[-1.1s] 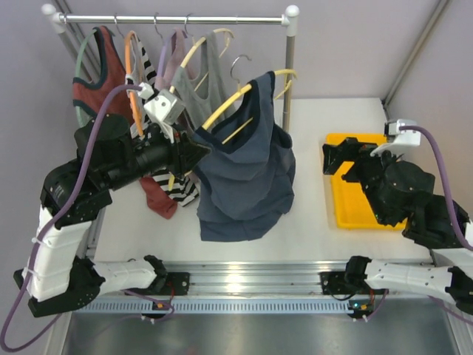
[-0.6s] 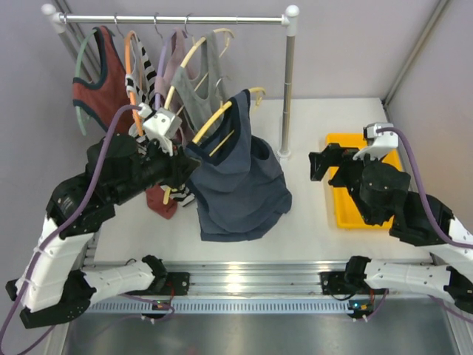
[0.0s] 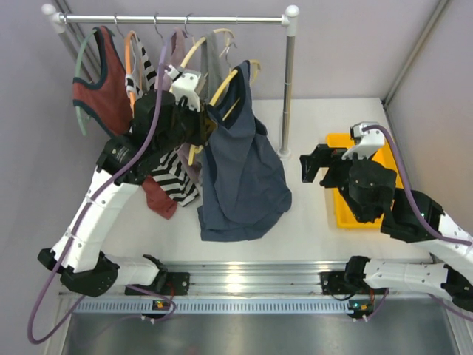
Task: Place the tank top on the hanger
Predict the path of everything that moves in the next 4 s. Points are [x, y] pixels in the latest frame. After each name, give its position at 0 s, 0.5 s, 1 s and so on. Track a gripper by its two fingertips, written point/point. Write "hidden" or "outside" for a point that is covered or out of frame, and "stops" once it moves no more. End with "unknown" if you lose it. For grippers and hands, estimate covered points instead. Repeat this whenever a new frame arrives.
dark blue tank top: [242, 167] [241, 149] [242, 149] [242, 148] [242, 150] [242, 150] [242, 149] [241, 147] [239, 146]
yellow hanger: [224, 104] [228, 76] [231, 75] [231, 72] [231, 76] [231, 77] [232, 76] stops
robot's left gripper: [211, 123]/[215, 124] [211, 97]/[215, 98] [217, 94]/[220, 95] [216, 90]/[219, 91] [216, 94]/[220, 95] [208, 87]/[223, 91] [196, 82]/[217, 88] [232, 128]/[250, 139] [240, 196]/[256, 205]
robot's right gripper: [302, 155]/[334, 155] [300, 156]/[332, 155] [300, 156]/[332, 155] [299, 156]/[331, 155] [298, 158]/[330, 157] [297, 159]/[329, 157] [294, 161]/[326, 158] [287, 173]/[318, 170] [286, 201]/[315, 199]

